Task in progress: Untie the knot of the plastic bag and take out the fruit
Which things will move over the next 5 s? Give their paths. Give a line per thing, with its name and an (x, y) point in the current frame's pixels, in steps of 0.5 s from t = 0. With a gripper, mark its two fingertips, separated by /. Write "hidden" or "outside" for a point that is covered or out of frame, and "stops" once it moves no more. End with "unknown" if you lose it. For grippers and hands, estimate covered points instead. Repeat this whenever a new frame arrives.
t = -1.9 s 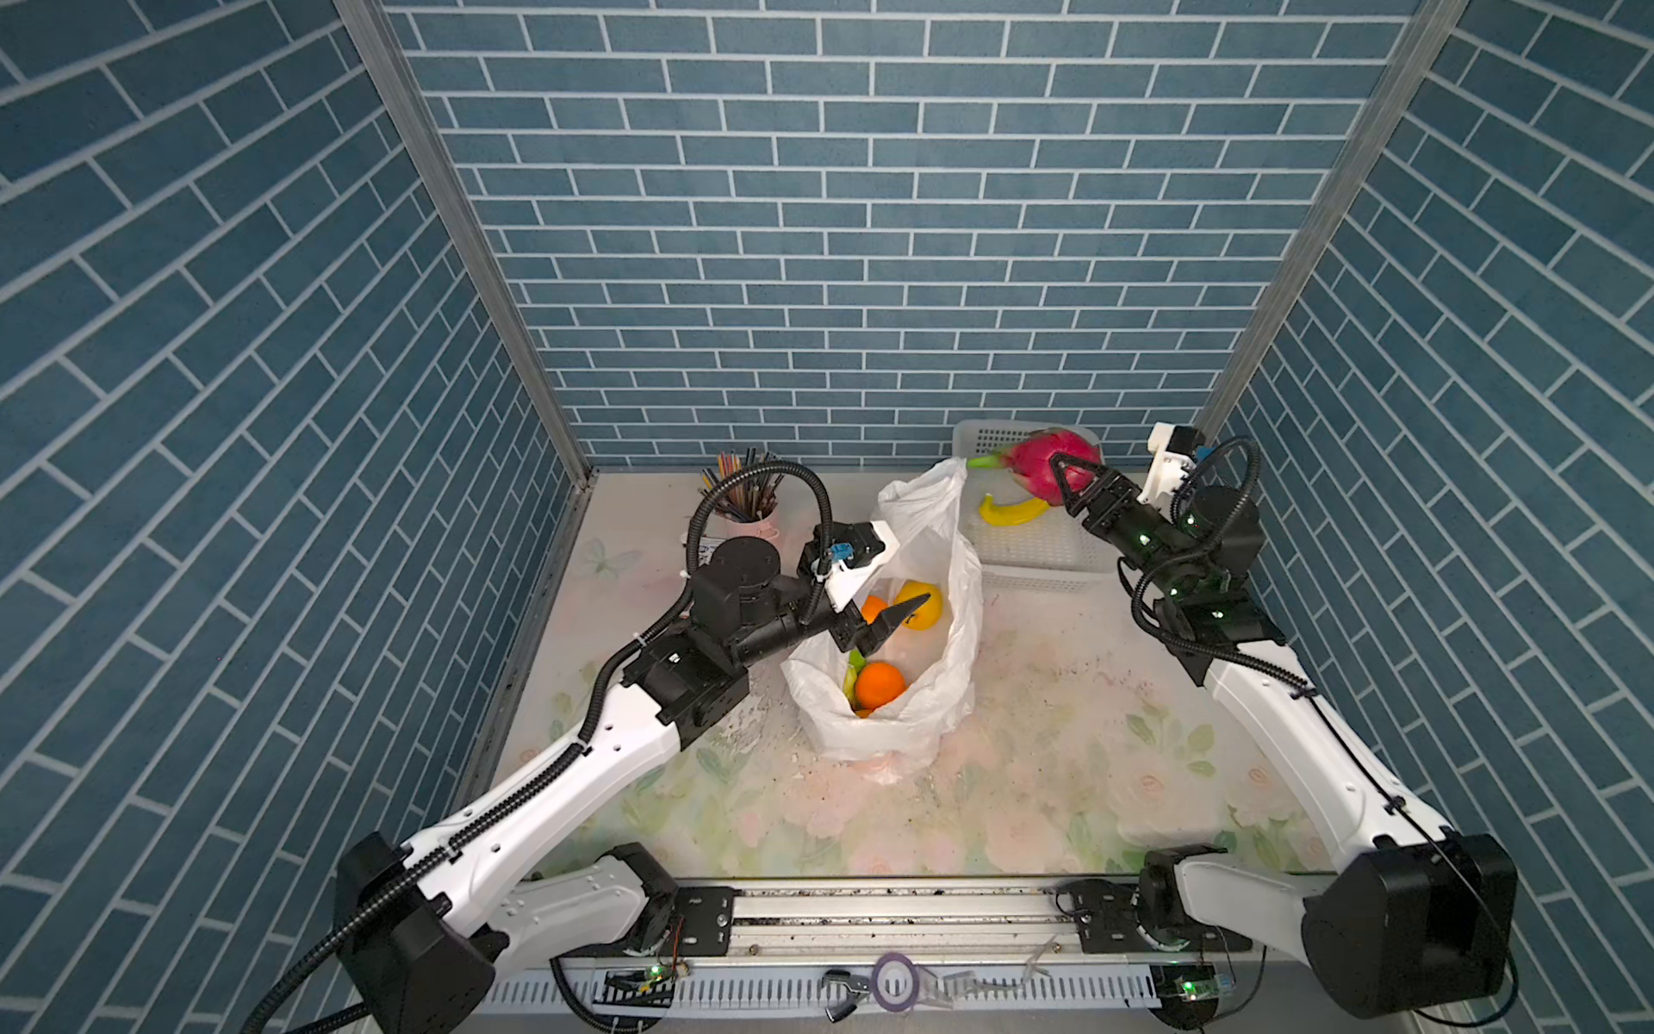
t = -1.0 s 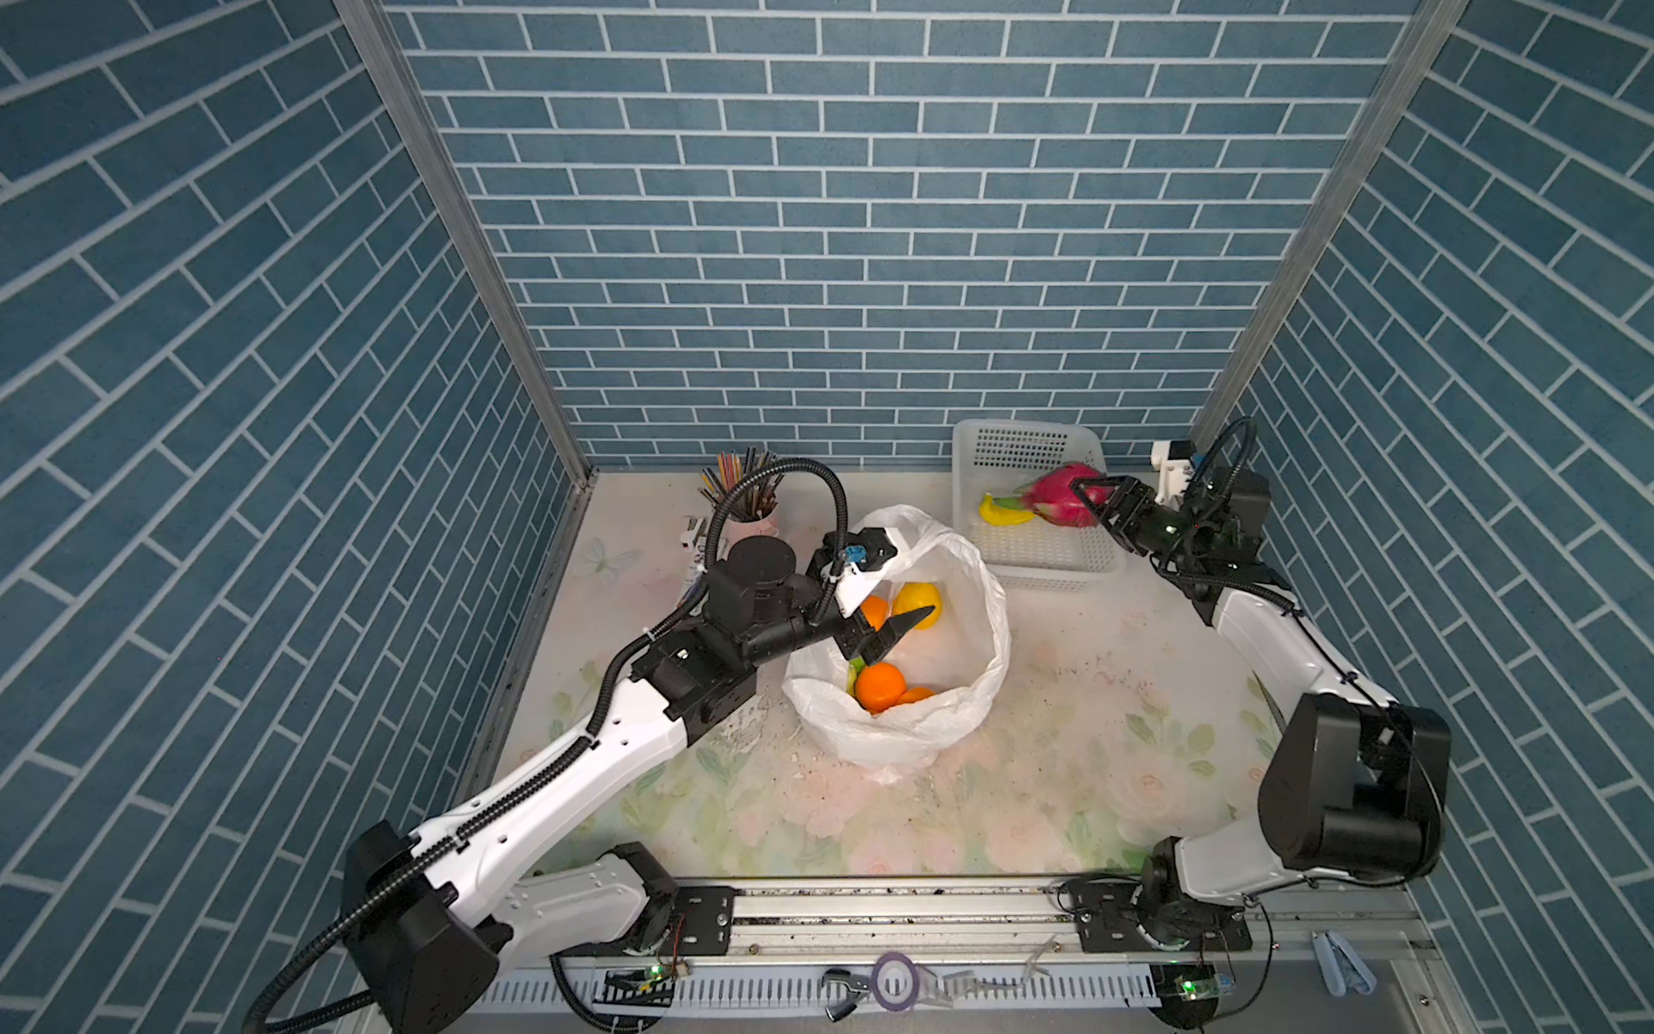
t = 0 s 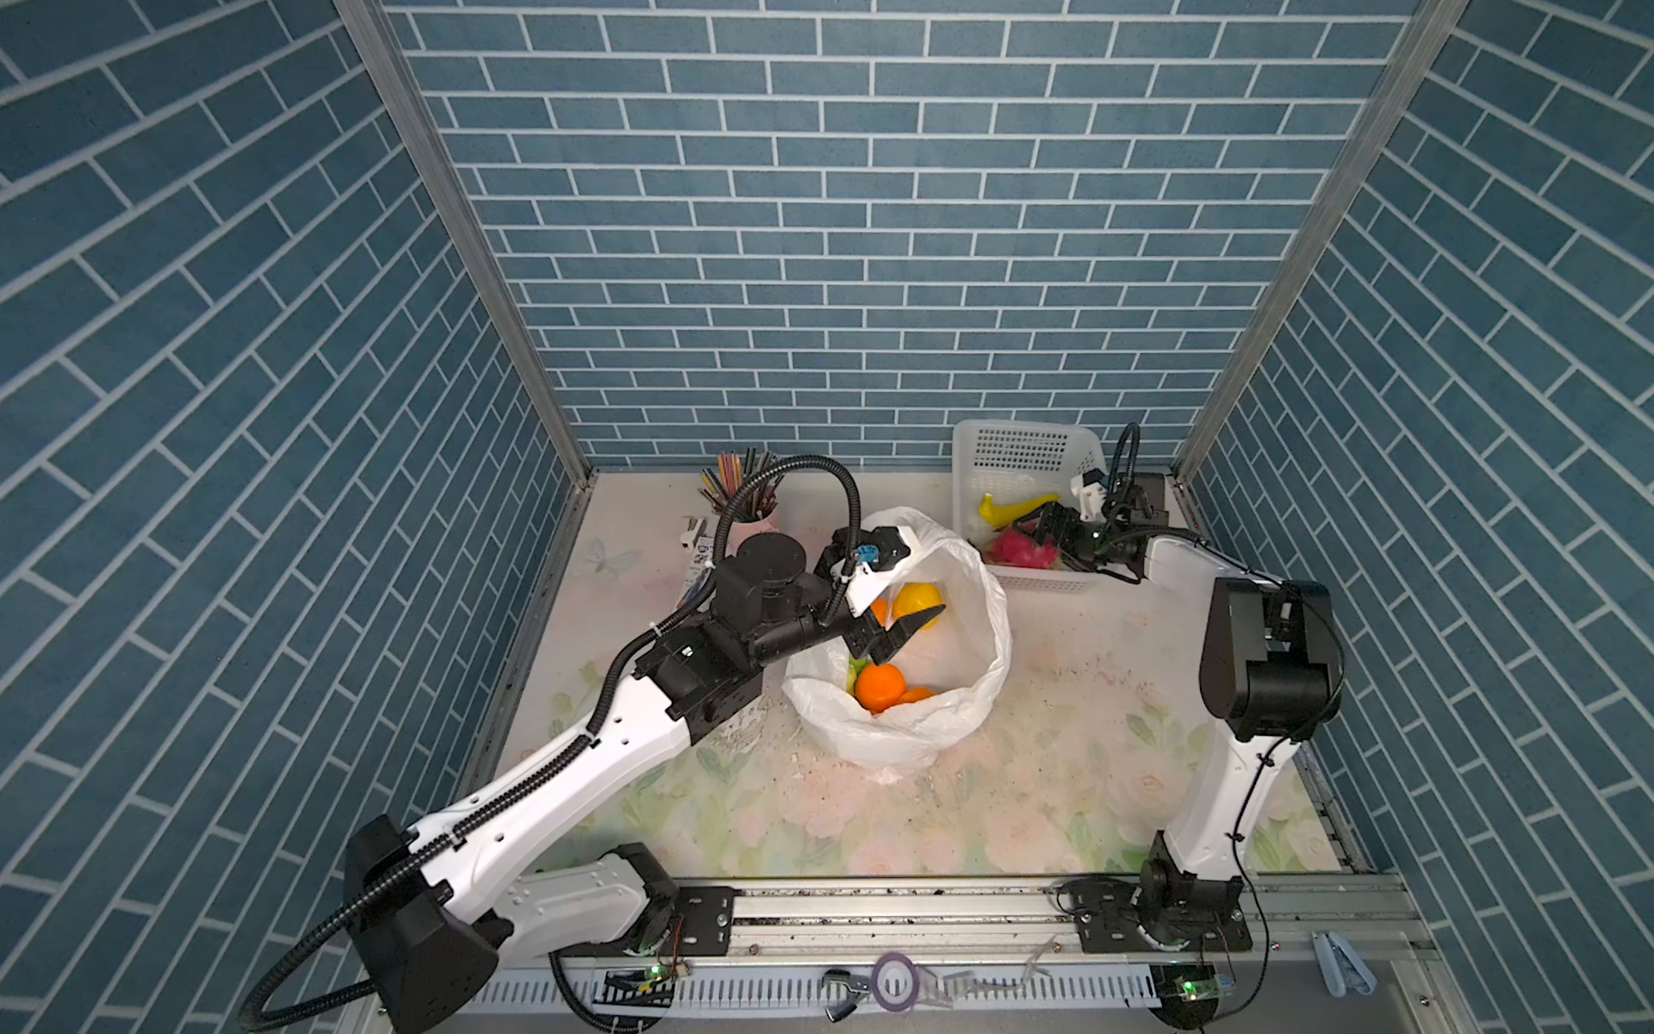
robot's left gripper: (904, 543)/(942, 607) (906, 543)/(944, 607) (874, 556)/(919, 614) (867, 614)/(912, 656) (877, 627)/(911, 653) (870, 596)/(905, 613) (845, 601)/(885, 617) (851, 622)/(873, 631) (859, 624)/(884, 633) (870, 608)/(894, 617) (877, 605)/(899, 611)
robot's right gripper: (1013, 525)/(1045, 547) (1024, 517)/(1064, 538) (1036, 469)/(1082, 478) (986, 587)/(1031, 582) (968, 652)/(1012, 644) (968, 651)/(1012, 641) (958, 659)/(1001, 646) (953, 643)/(999, 634) stops

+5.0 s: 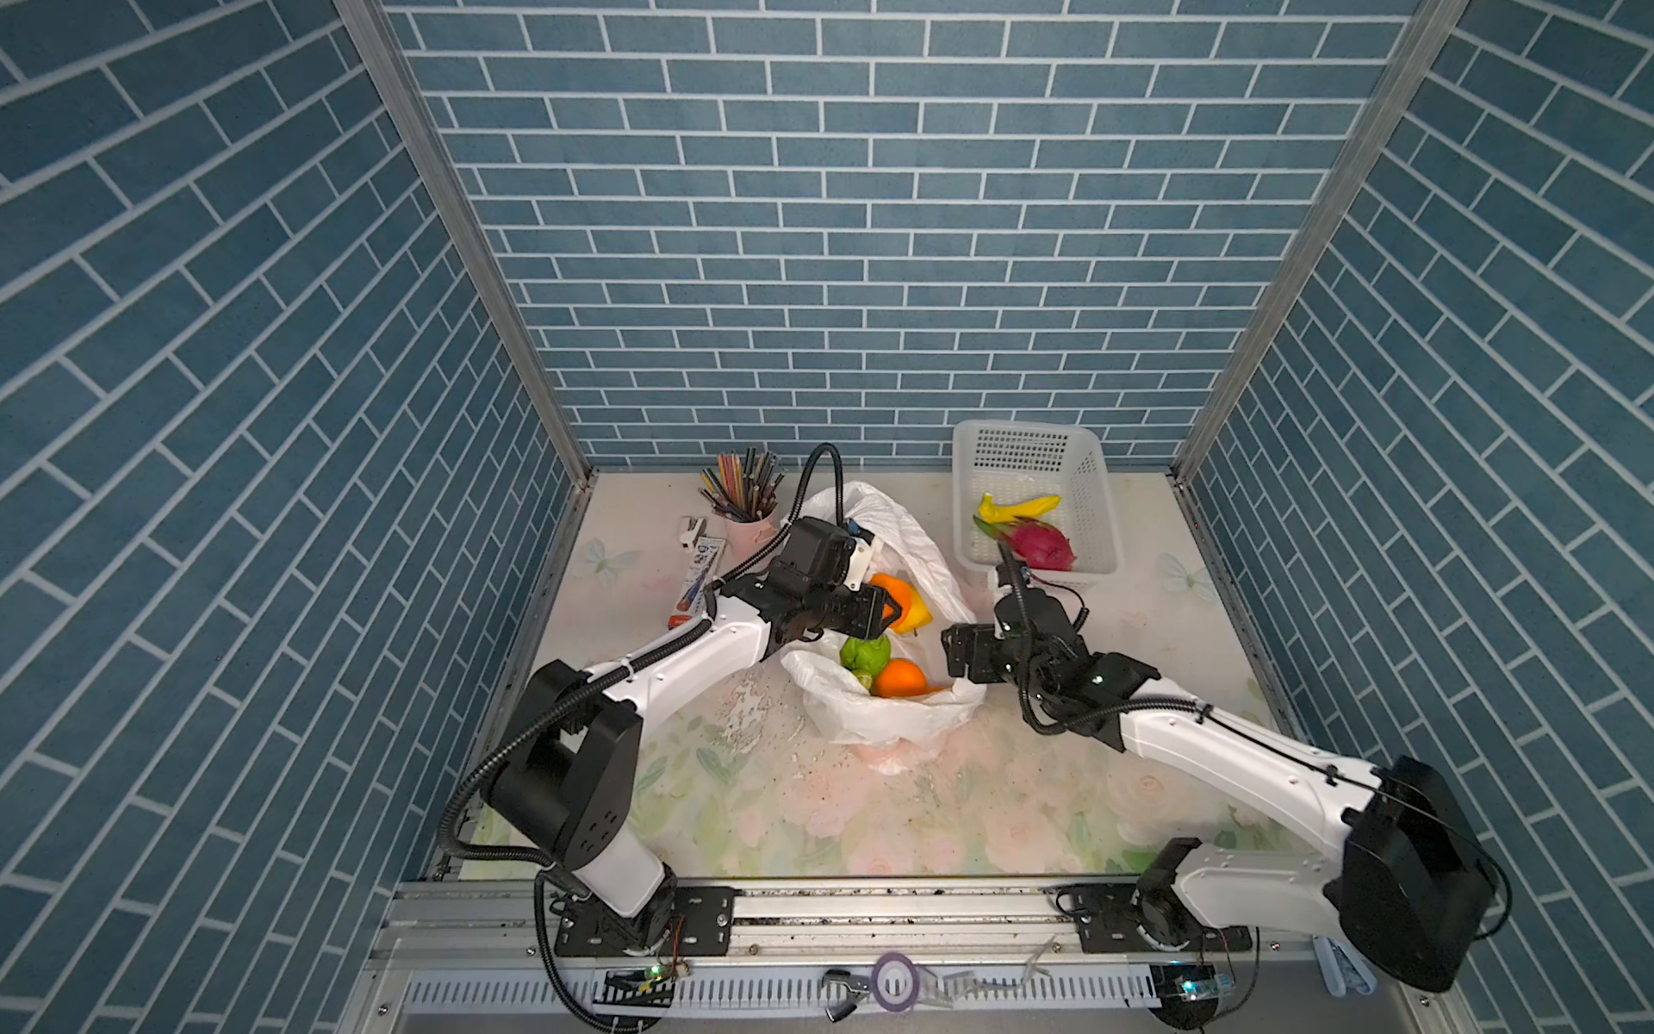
orange: (886, 597) (886, 595) (886, 595) (891, 599) (892, 602) (893, 606) (898, 615) (897, 620) (912, 597) (968, 516) (1027, 492)
yellow round fruit: (907, 610) (907, 610) (907, 610) (907, 610) (907, 610) hidden hidden (892, 602) (875, 606) (860, 610) (858, 607)
robot's left gripper: (876, 605)/(899, 611) (878, 602)/(901, 607) (877, 601)/(900, 606) (882, 606)/(903, 609) (885, 609)/(906, 614) (887, 612)/(906, 617) (872, 603)/(910, 614) (835, 585)/(881, 596) (831, 572)/(877, 587) (830, 599)/(874, 613) (846, 620)/(888, 648)
robot's right gripper: (944, 635)/(1000, 633) (933, 601)/(982, 581) (881, 649)/(911, 599) (885, 649)/(917, 590) (887, 647)/(914, 584) (881, 630)/(899, 585) (885, 632)/(901, 591) (892, 643)/(908, 603) (901, 631)/(919, 588) (960, 500)/(991, 481) (1016, 487)/(1047, 492)

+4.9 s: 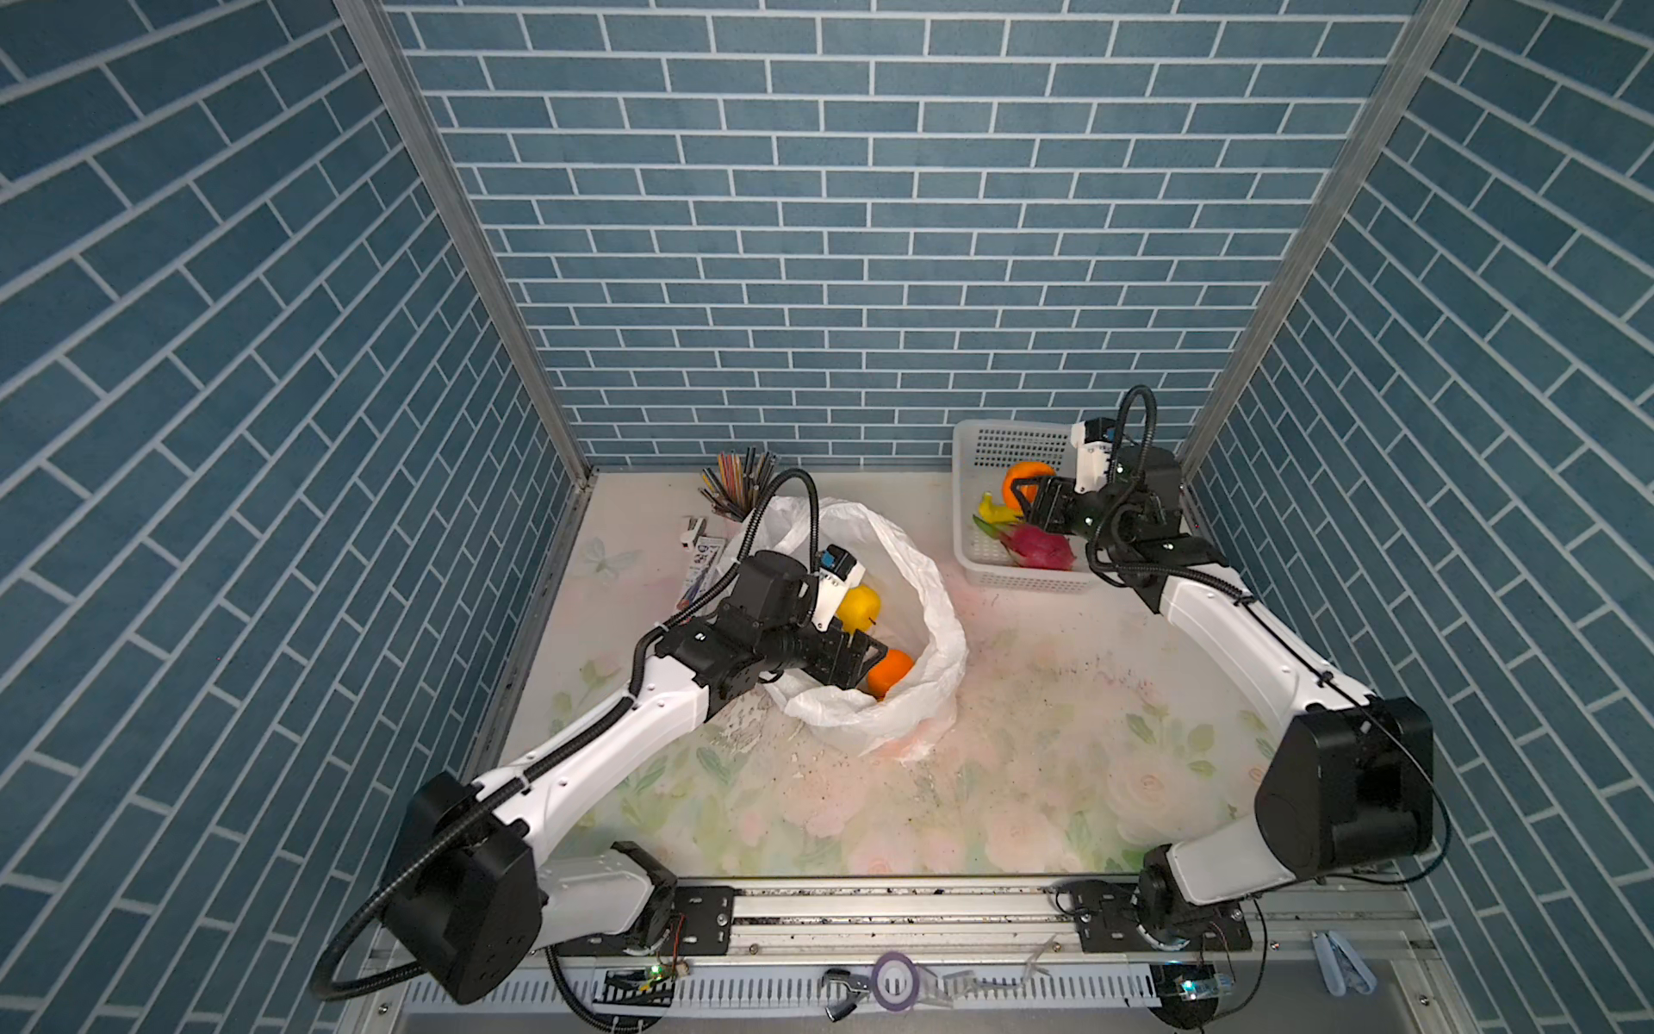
white plastic bag: (855, 628) (855, 628) (855, 628) (855, 628) (859, 632) (857, 645) (843, 662) (841, 661) (843, 657) stops
orange: (1029, 489) (1013, 517) (998, 545) stops
robot's left gripper: (843, 626)/(885, 651) (836, 587)/(882, 624) (840, 591)/(885, 629) (838, 591)/(884, 628) (852, 645)/(887, 669) (849, 757)/(877, 777) (864, 684)/(901, 705) (830, 666)/(864, 675) (824, 654)/(865, 664) (825, 657)/(862, 666) (844, 643)/(880, 655)
robot's right gripper: (1013, 484)/(1043, 488) (995, 510)/(1025, 516) (982, 539)/(1013, 544) (981, 542)/(1024, 546) (947, 535)/(995, 527) (906, 649)/(950, 629) (908, 664)/(945, 649) (900, 657)/(935, 650) (897, 659)/(932, 653) (896, 659)/(931, 652) (895, 638)/(932, 635)

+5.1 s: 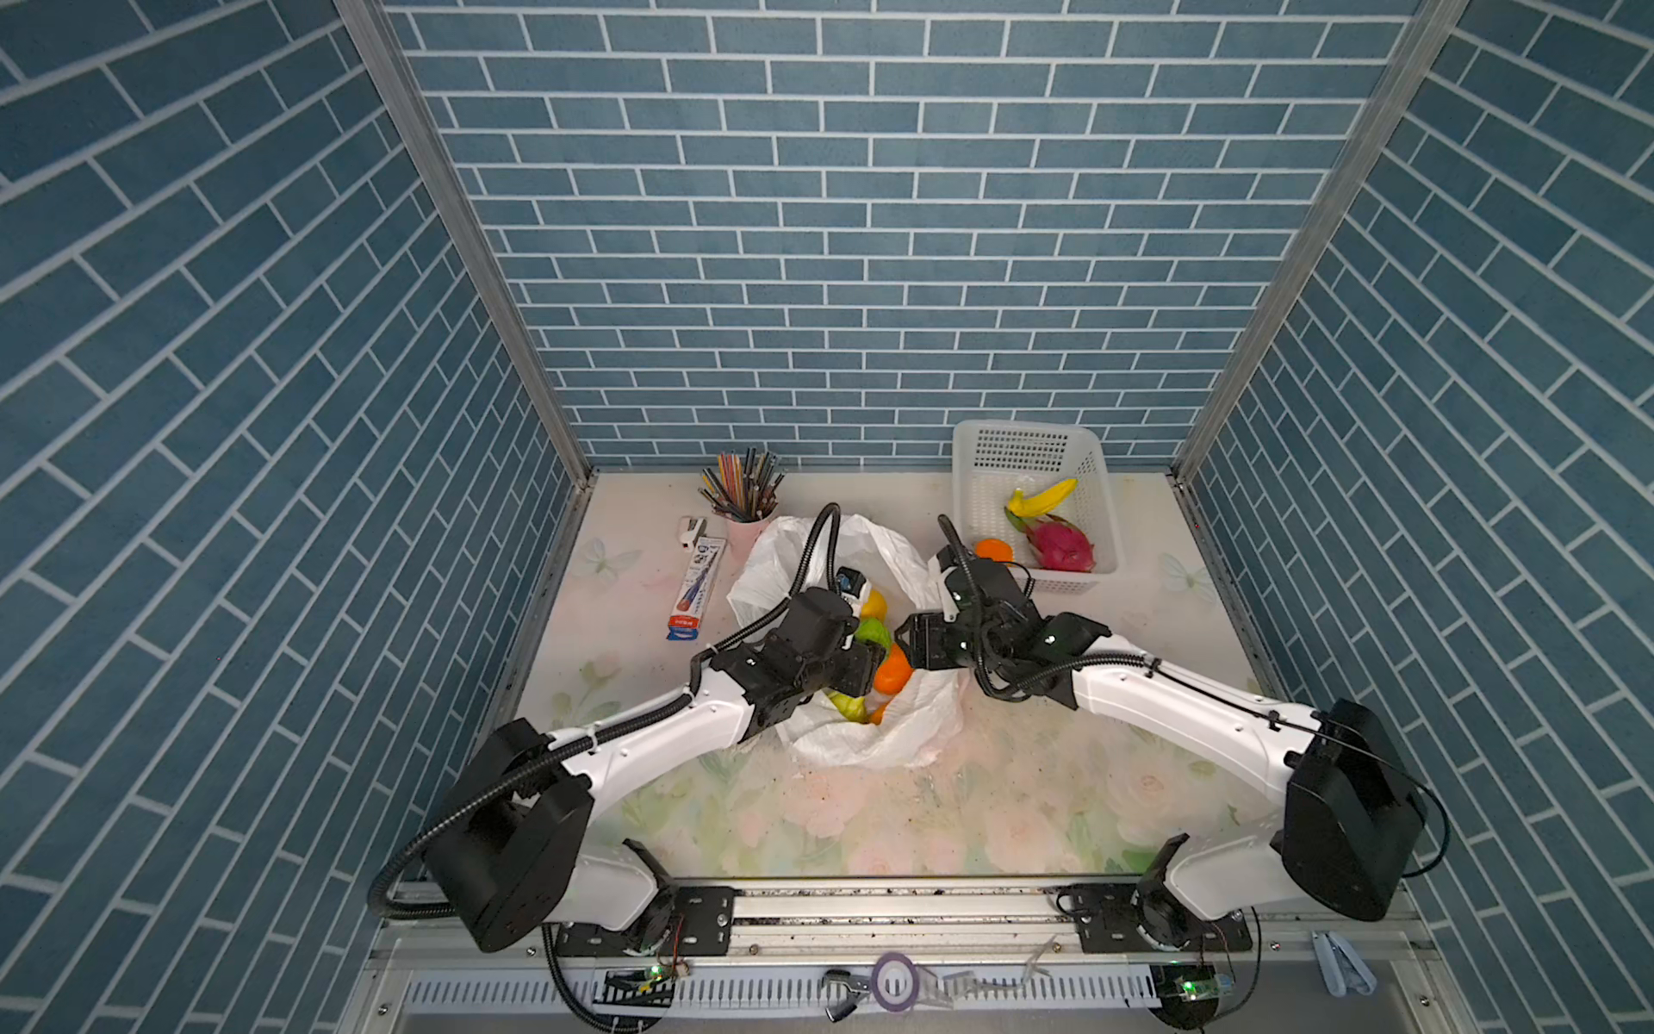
green round fruit: (868, 636) (866, 631) (861, 618) (881, 610) (893, 602) (908, 578) (972, 490) (1012, 475) (1006, 492) (992, 524) (990, 530)
robot's left gripper: (846, 639)/(882, 653) (848, 626)/(881, 648) (842, 611)/(875, 641) (863, 598)/(893, 636) (882, 587)/(911, 628) (874, 574)/(915, 629) (868, 551)/(918, 602) (895, 560)/(946, 614) (897, 561)/(949, 614) (889, 565)/(943, 616) (879, 564)/(934, 610)
robot's right gripper: (897, 634)/(935, 632) (893, 624)/(939, 625) (909, 597)/(958, 600) (915, 581)/(947, 577) (889, 598)/(905, 593) (896, 581)/(914, 578) (957, 468)/(990, 471) (1001, 460)/(1034, 471) (987, 485)/(1018, 495) (975, 516)/(1005, 525) (971, 525)/(1015, 537)

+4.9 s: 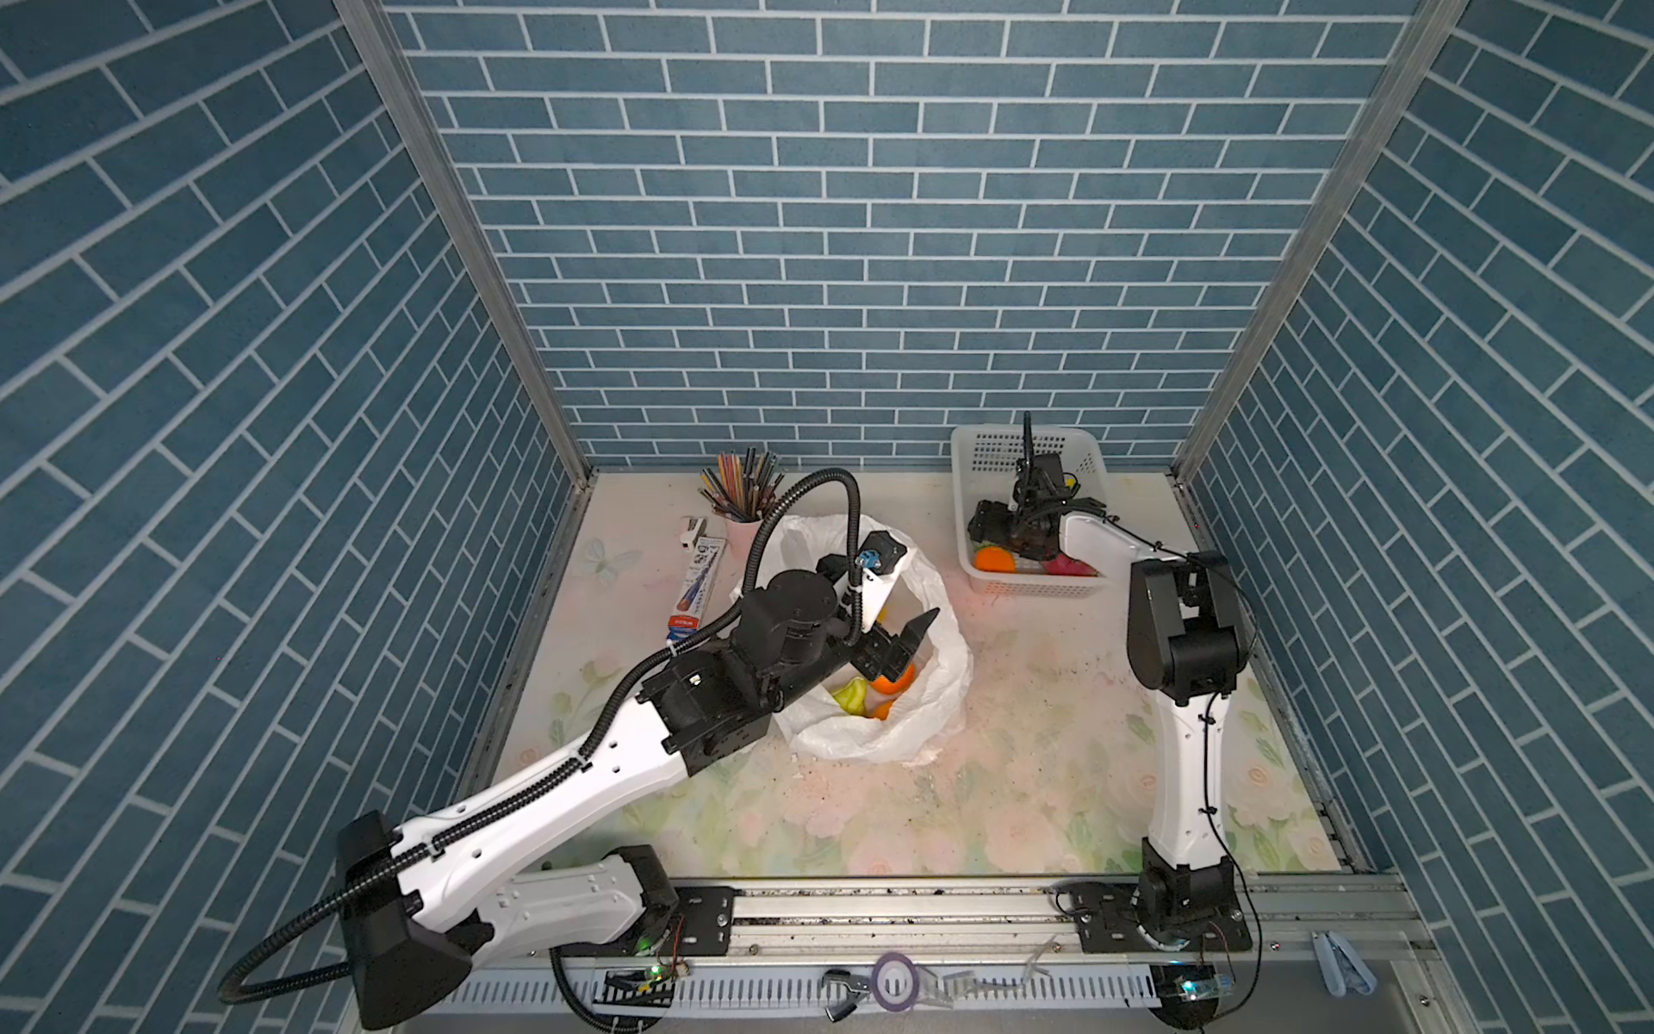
robot's left gripper: (881, 564)/(936, 612) (861, 584)/(916, 626) (852, 620)/(892, 642) (852, 627)/(884, 642) (849, 601)/(886, 624) (847, 589)/(884, 615) (853, 597)/(881, 615) (856, 608)/(882, 623) (854, 617)/(881, 632) (854, 610)/(891, 630) (865, 588)/(910, 609)
robot's right gripper: (970, 526)/(1011, 538) (993, 465)/(1042, 479) (967, 515)/(1017, 516) (951, 561)/(1000, 563) (949, 562)/(998, 565) (942, 567)/(991, 571) (936, 574)/(984, 577) (928, 591)/(974, 594) (927, 601)/(971, 604) (936, 639)/(977, 641) (934, 640)/(973, 642)

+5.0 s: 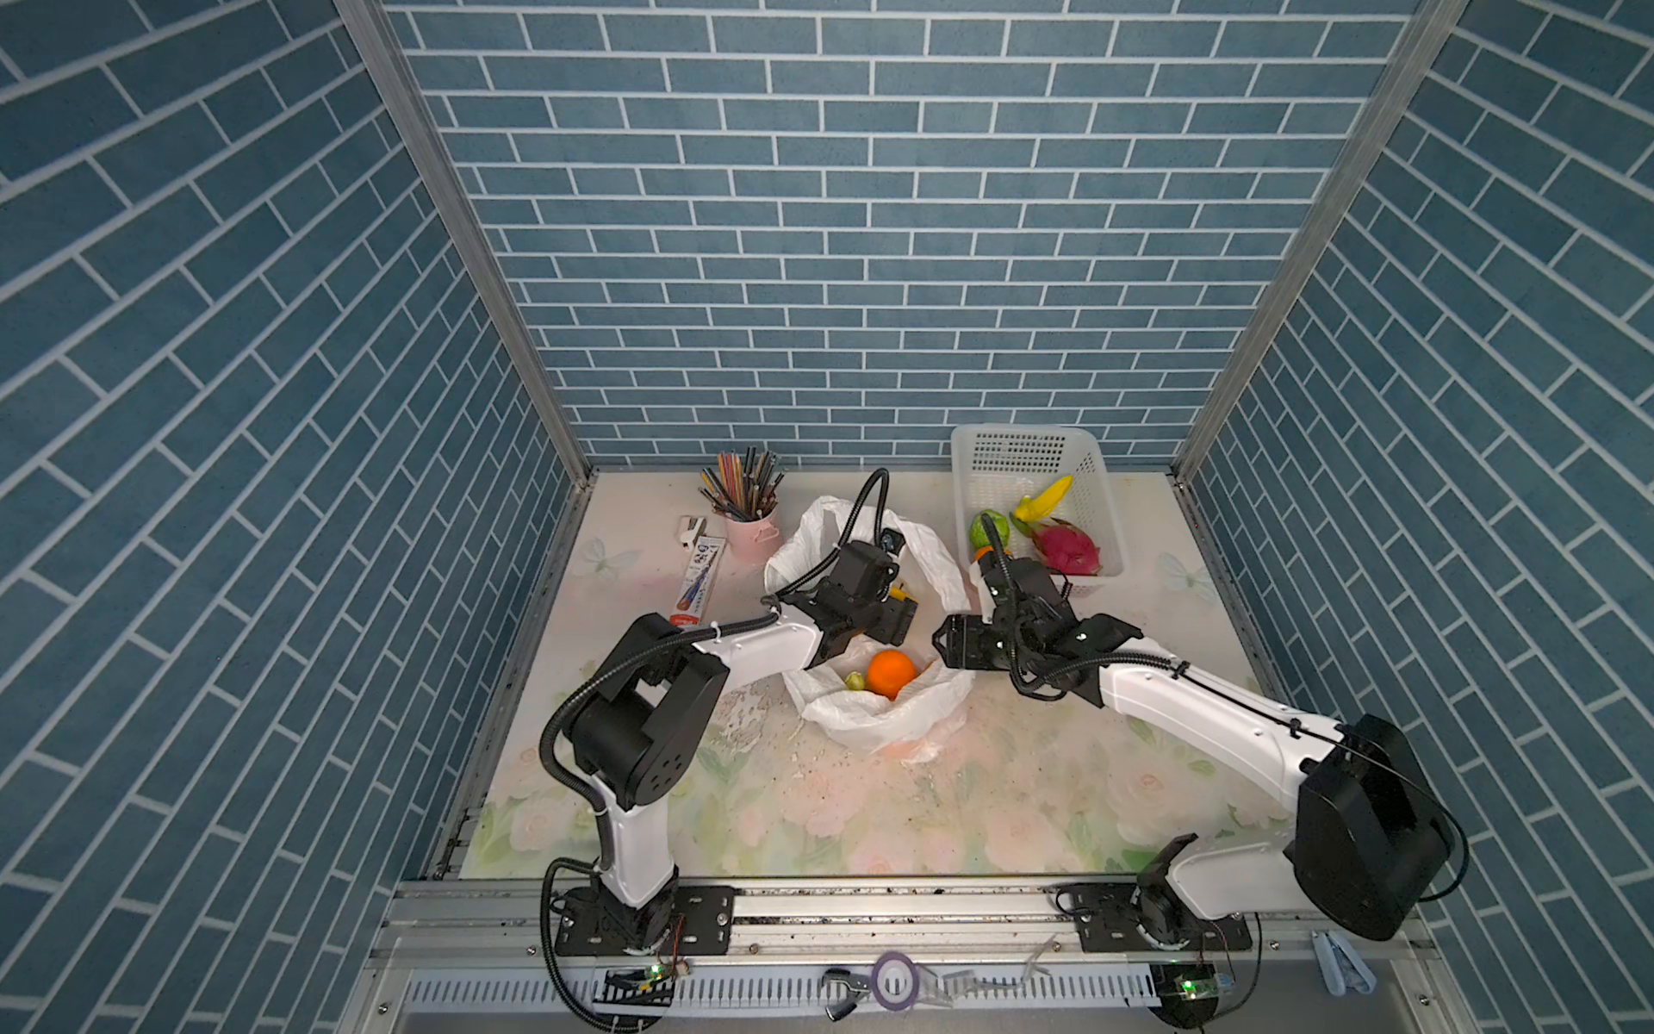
yellow round fruit: (892, 600) (892, 597) (894, 597) (888, 607) (887, 603) (899, 587) (915, 578) (930, 562) (974, 517) (1005, 474) (998, 470)
robot's left gripper: (865, 588)/(910, 609) (876, 593)/(910, 611) (875, 588)/(909, 608) (867, 603)/(900, 628) (874, 583)/(905, 620) (883, 565)/(913, 609) (902, 572)/(930, 620) (897, 561)/(935, 622) (880, 559)/(924, 620) (873, 566)/(917, 626) (883, 578)/(925, 637)
robot's right gripper: (934, 640)/(973, 642) (933, 639)/(973, 641) (930, 616)/(970, 620) (926, 594)/(974, 600) (937, 553)/(983, 555) (900, 582)/(936, 573) (875, 597)/(906, 587) (883, 589)/(911, 579) (940, 512)/(976, 512) (983, 463)/(1020, 472) (970, 458)/(1004, 466)

